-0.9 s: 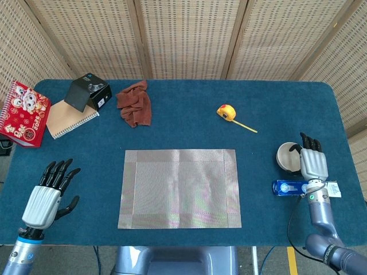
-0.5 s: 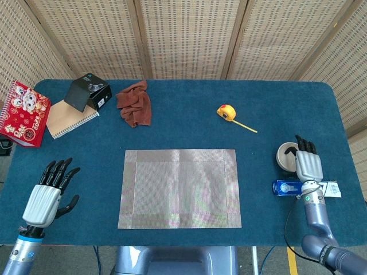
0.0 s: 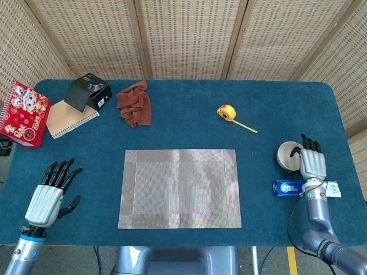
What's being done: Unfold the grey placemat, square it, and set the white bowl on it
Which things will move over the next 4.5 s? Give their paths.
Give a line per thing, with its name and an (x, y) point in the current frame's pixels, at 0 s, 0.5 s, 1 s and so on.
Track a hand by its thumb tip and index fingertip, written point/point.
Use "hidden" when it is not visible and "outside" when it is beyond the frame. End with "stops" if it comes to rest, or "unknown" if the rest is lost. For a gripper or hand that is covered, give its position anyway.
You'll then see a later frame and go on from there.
white bowl: (291, 156) (294, 150) (292, 150) (283, 148) (244, 157) (190, 181) (178, 195) stops
left robot hand: (79, 197)/(81, 170) (80, 197)/(83, 170) (81, 198)/(84, 171) (80, 195)/(81, 170) (79, 196)/(81, 169) (77, 194)/(79, 168) (77, 194)/(79, 168) (76, 193)/(77, 167) (75, 192)/(77, 166) (75, 192)/(75, 165)
right robot hand: (291, 156)/(302, 135) (294, 160)/(304, 137) (293, 160)/(303, 137) (285, 159)/(294, 135) (248, 169)/(252, 142) (199, 192)/(196, 164) (189, 203)/(184, 175) (209, 208)/(196, 174) (241, 191)/(232, 156) (282, 187)/(276, 150)

